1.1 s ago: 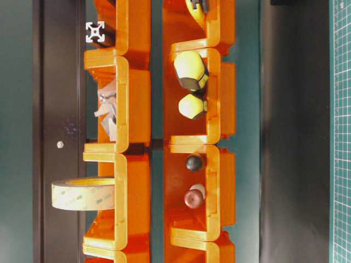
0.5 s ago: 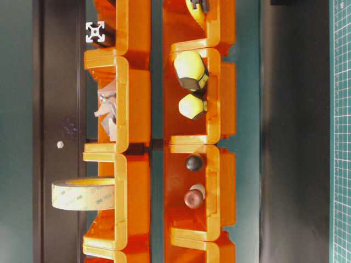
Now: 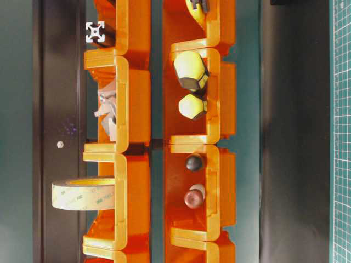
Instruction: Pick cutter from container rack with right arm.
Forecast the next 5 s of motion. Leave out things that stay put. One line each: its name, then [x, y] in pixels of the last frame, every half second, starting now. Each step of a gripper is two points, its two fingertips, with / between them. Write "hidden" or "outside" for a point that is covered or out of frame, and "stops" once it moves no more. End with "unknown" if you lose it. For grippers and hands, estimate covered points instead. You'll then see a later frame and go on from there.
yellow utility cutter: [198, 9] [198, 9] [198, 9] [198, 9] [198, 9] [198, 9] [198, 9] [198, 9] [178, 5] [144, 3] [119, 11]
black robot gripper: outside outside outside outside outside [175, 12]/[220, 4] [181, 9]/[216, 4] [189, 5]/[209, 2] outside outside outside

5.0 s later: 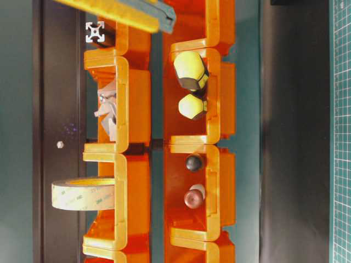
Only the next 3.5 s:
yellow utility cutter: [115, 8] [197, 59] [314, 121] [325, 136] hidden hidden hidden hidden
black robot gripper: outside [168, 47]/[191, 49] [301, 128]/[329, 129] [319, 142]/[341, 133] outside outside outside outside

